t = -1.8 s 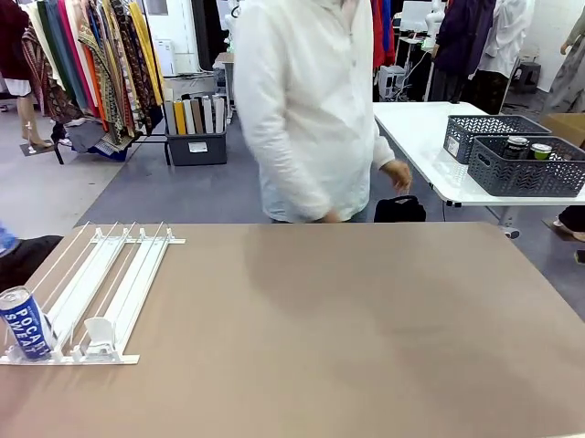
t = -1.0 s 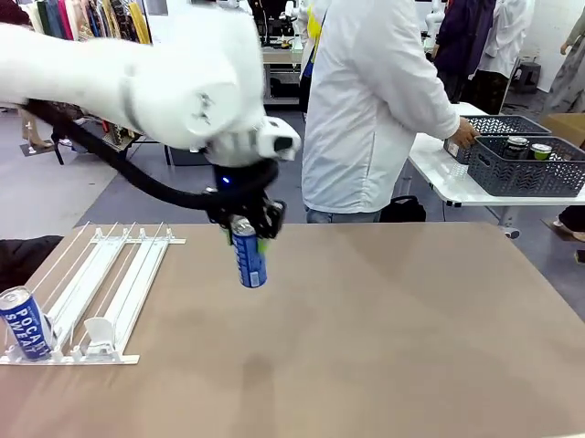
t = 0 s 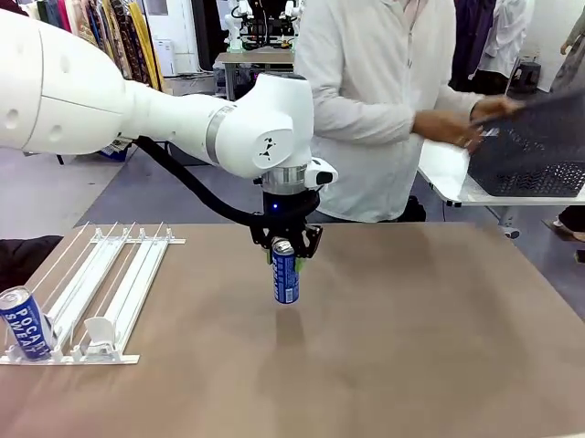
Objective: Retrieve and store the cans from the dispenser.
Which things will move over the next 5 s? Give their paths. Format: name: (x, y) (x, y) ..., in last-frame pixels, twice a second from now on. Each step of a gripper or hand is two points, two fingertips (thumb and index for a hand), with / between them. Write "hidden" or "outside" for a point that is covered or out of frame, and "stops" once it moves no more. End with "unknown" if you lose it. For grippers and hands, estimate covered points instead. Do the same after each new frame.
blue Pocari Sweat can: (285, 272) (290, 284) (292, 287) (292, 287) (292, 287) (292, 287) (292, 287) (292, 287) (386, 242) (479, 240) (487, 252)
dark gray plastic basket: (534, 137) (490, 239) (493, 271) stops
hand on the left: (475, 130)/(482, 140) (424, 188)/(425, 210) (412, 204)/(417, 230) (292, 221)/(290, 235) outside outside (281, 212)/(278, 225) (300, 242)/(305, 256) (380, 221)/(395, 222) (479, 220)/(497, 226) (492, 226)/(515, 229)
hand on the right: (494, 113)/(521, 109) (484, 191)/(503, 188) (477, 204)/(499, 203) (381, 217)/(391, 224) (349, 222)/(357, 231) (350, 223)/(357, 232) (354, 223)/(362, 231) (369, 220)/(376, 227) outside outside outside
robot's left gripper: (297, 270)/(273, 263) (303, 275)/(276, 268) (311, 265)/(272, 255) (263, 195)/(221, 197) (16, 167)/outside outside outside outside outside (36, 291)/outside (38, 290)/outside

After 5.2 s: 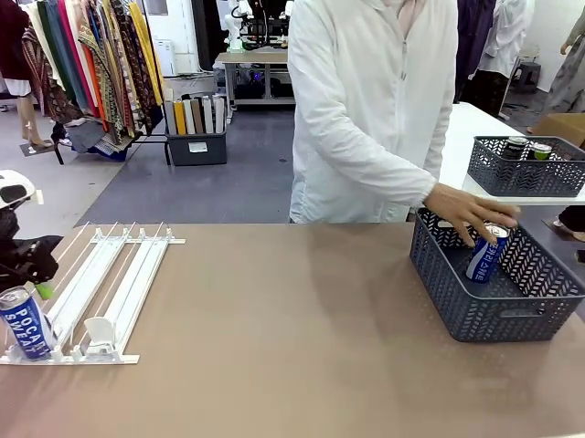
blue Pocari Sweat can: (27, 324) (27, 324) (27, 324) (27, 321) (27, 317) (5, 278) (2, 226) (5, 222) (128, 212) (224, 246) (290, 284)
hand on the left: (491, 224)/(516, 224) (385, 203)/(381, 216) (260, 212)/(254, 223) outside outside outside outside outside outside outside outside
robot's left gripper: (45, 296)/outside (50, 311)/outside (50, 310)/outside (41, 316)/(8, 318) (40, 314)/(7, 317) outside outside outside (118, 192)/(88, 201) (298, 254)/(270, 247) (302, 285)/(279, 273)

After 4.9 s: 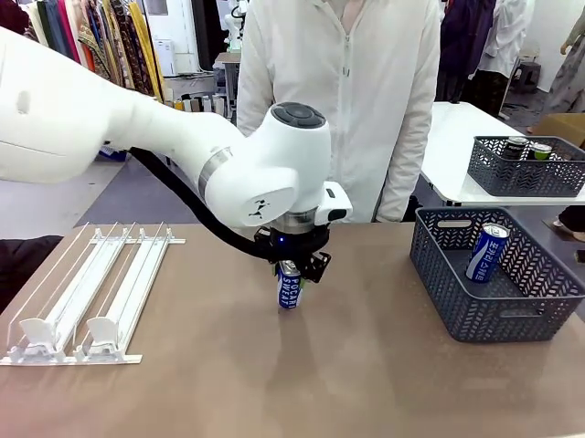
blue Pocari Sweat can: (290, 284) (290, 283) (286, 287) (286, 287) (286, 287) (366, 245) (434, 220) (452, 252) stops
hand on the left: outside outside outside outside (334, 203)/(335, 216) (379, 195)/(391, 195) (425, 199)/(444, 192) (440, 226)/(452, 237) (347, 201)/(344, 210) (280, 220)/(275, 229) (295, 218)/(292, 230)
hand on the right: outside outside outside outside outside outside outside outside (367, 224)/(374, 233) (358, 224)/(365, 233) (380, 219)/(389, 226)
robot's left gripper: (303, 283)/(279, 271) (303, 284)/(280, 273) (312, 283)/(274, 267) (310, 265)/(269, 250) (244, 203)/(198, 202) (23, 177)/(4, 213) outside outside stops

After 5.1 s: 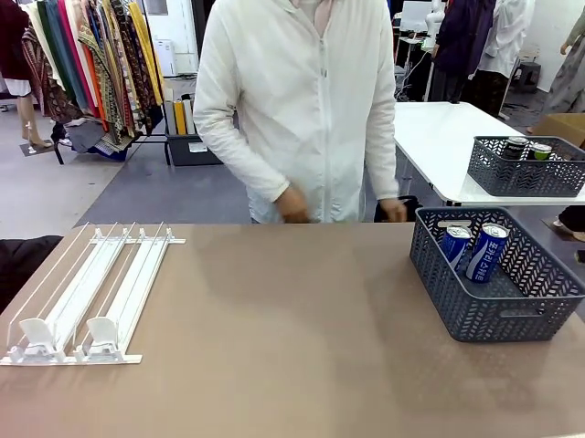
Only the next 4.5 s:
blue Pocari Sweat can: (487, 253) (487, 253) (486, 232) (509, 106) (466, 116) (478, 133) stops
blue Pocari Sweat can: (452, 252) (452, 252) (456, 229) (493, 106) (457, 111) (471, 128) stops
dark gray plastic basket: (496, 274) (496, 274) (487, 249) (522, 110) (475, 117) (491, 137) (495, 141) stops
hand on the left: (309, 215)/(306, 227) (413, 221)/(409, 246) (439, 212)/(441, 229) (505, 94)/(518, 104) (476, 106)/(485, 114) (480, 123)/(491, 130) (410, 160)/(406, 172) (303, 225)/(298, 235) (225, 224)/(220, 235) (228, 224)/(224, 235)
hand on the right: (388, 217)/(399, 224) (502, 216)/(516, 230) (501, 203)/(510, 201) (485, 85)/(496, 83) outside outside (439, 123)/(445, 118) (373, 219)/(381, 226) (347, 220)/(355, 227) (341, 221)/(350, 227)

